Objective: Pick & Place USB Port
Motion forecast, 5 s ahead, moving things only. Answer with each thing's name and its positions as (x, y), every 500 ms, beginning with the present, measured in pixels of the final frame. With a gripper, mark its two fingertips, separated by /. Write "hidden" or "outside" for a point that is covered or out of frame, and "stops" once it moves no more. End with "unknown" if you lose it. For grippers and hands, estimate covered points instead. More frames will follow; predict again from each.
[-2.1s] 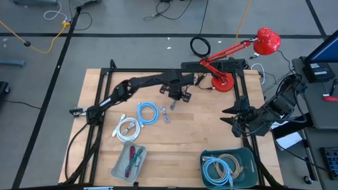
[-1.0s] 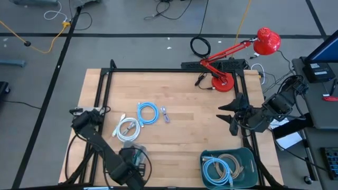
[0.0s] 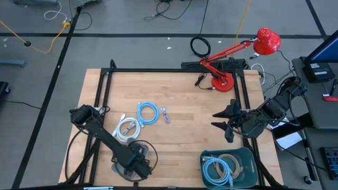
coiled blue cable: (148, 113) (148, 113) (148, 113) (148, 114) (148, 115) (152, 117) (163, 103) (162, 116) (161, 125) (163, 126) (165, 127)
robot's left gripper: (127, 162)/(132, 164) (130, 136)/(135, 136) (132, 105)/(137, 106) (133, 111)/(138, 112) (136, 118)/(140, 118) (143, 116)/(145, 116) (154, 102)/(155, 102) (159, 114)/(160, 115) (151, 119)/(153, 120) (157, 115)/(158, 115) (160, 117)/(161, 118)
robot's right gripper: (211, 123)/(213, 116) (210, 122)/(211, 115) (210, 122)/(211, 115) (211, 125)/(213, 119) (211, 125)/(213, 118) (211, 125)/(212, 118) (207, 118)/(209, 112) (182, 125)/(187, 117) (174, 123)/(180, 116) (169, 125)/(174, 118) (168, 122)/(172, 118)

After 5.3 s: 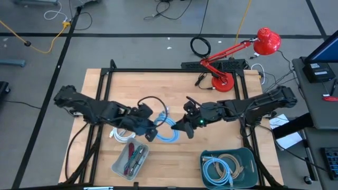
coiled blue cable: (166, 128) (190, 136) (214, 145) (216, 149) (217, 154) (219, 158) (222, 157) (217, 156) stops
teal bin: (229, 168) (229, 168) (229, 168) (224, 166) (220, 164) (215, 163) stops
robot's left gripper: (153, 123)/(156, 126) (147, 109)/(148, 110) (145, 105)/(145, 105) (145, 105)/(146, 106) (146, 105)/(147, 106) (146, 105)/(147, 106) (146, 104)/(147, 105) (146, 104)/(147, 105) (146, 104)/(147, 105) (155, 109)/(156, 110) (159, 114)/(160, 115)
robot's right gripper: (172, 128)/(172, 127) (192, 147)/(192, 147) (218, 145)/(219, 145) (211, 163)/(211, 163) (216, 165)/(216, 165) (227, 157)/(227, 157) (231, 152)/(233, 150) (221, 148)/(225, 146) (213, 134)/(216, 132) (206, 114)/(208, 112) (207, 130)/(207, 130)

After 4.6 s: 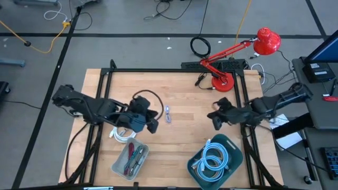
coiled blue cable: (215, 156) (215, 157) (217, 160) (218, 162) (218, 161) (219, 162) (220, 162) (223, 164) (225, 166) stops
teal bin: (215, 163) (215, 163) (217, 165) (218, 166) (218, 166) (218, 166) (220, 167) (222, 168) (224, 169) stops
robot's right gripper: (207, 115)/(208, 114) (208, 134)/(208, 134) (220, 145)/(220, 145) (227, 150)/(227, 150) (235, 161)/(235, 161) (242, 174)/(242, 174) (245, 181)/(245, 181) (251, 188)/(251, 188) (253, 189)/(253, 189) (228, 154)/(228, 154) (204, 122)/(204, 122)

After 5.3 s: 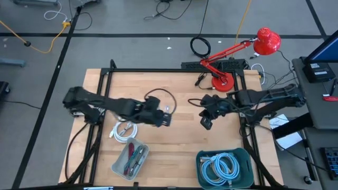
small lavender cable: (167, 115) (167, 115) (167, 115) (167, 115) hidden hidden hidden hidden (132, 165) stops
robot's left gripper: (164, 112)/(165, 113) (171, 117)/(173, 118) (164, 109)/(172, 111) (165, 120)/(167, 120) (162, 127)/(162, 127) (128, 159)/(129, 159) (131, 165)/(133, 165) (131, 162)/(135, 163) (120, 131)/(124, 131) (123, 118)/(127, 121) (121, 129)/(128, 132)
robot's right gripper: (199, 115)/(199, 115) (209, 110)/(209, 110) (216, 109)/(216, 109) (213, 114)/(213, 114) (213, 112)/(213, 112) (210, 109)/(210, 109) (208, 111)/(208, 111) (207, 114)/(207, 114) stops

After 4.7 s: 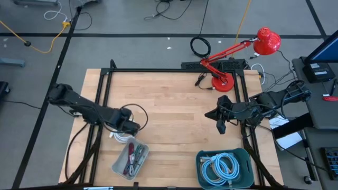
coiled white cable: (125, 130) (125, 130) (125, 130) (125, 130) (130, 126) (138, 119) (156, 111) (168, 111) (172, 114) (173, 116) (177, 123)
robot's left gripper: (121, 124)/(126, 127) (122, 127)/(129, 130) (113, 124)/(121, 127) (111, 121)/(119, 124) (118, 127)/(119, 127) (126, 119)/(127, 119) (145, 99)/(147, 100) (164, 108)/(165, 109) (165, 104)/(166, 105) (167, 107)/(168, 107) (168, 112)/(170, 114)
robot's right gripper: (205, 115)/(205, 115) (205, 115)/(205, 115) (205, 115)/(205, 115) (205, 115)/(205, 115) (205, 115)/(205, 115) (205, 117)/(205, 117) (197, 115)/(199, 113) (189, 111)/(191, 109) (188, 111)/(188, 111) (180, 118)/(179, 118) (180, 124)/(180, 124)

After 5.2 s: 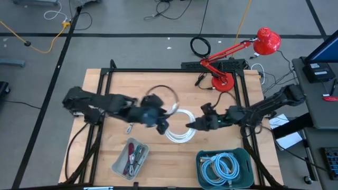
coiled blue cable: (226, 166) (226, 166) (226, 166) (226, 166) (227, 165) (229, 158) (228, 152) stops
coiled white cable: (180, 125) (224, 169) (224, 170) (222, 169) (221, 166) (225, 159) (225, 152) (224, 153) (218, 156) stops
teal bin: (225, 169) (225, 169) (225, 169) (225, 169) (226, 167) (229, 160) (227, 155) stops
robot's left gripper: (165, 111)/(168, 115) (143, 94)/(145, 97) (150, 98)/(151, 99) (152, 99)/(152, 99) (152, 99)/(152, 99) (151, 99)/(152, 100) (152, 100)/(152, 101) (151, 99)/(152, 100) (152, 99)/(152, 100) stops
robot's right gripper: (187, 128)/(187, 128) (227, 168)/(227, 168) (226, 170)/(226, 169) (225, 170)/(225, 170) (225, 171)/(227, 170) (226, 153)/(229, 151) (227, 150)/(228, 149) (227, 152)/(227, 151) (222, 157)/(224, 155) (223, 150)/(228, 145) (228, 133)/(233, 129)

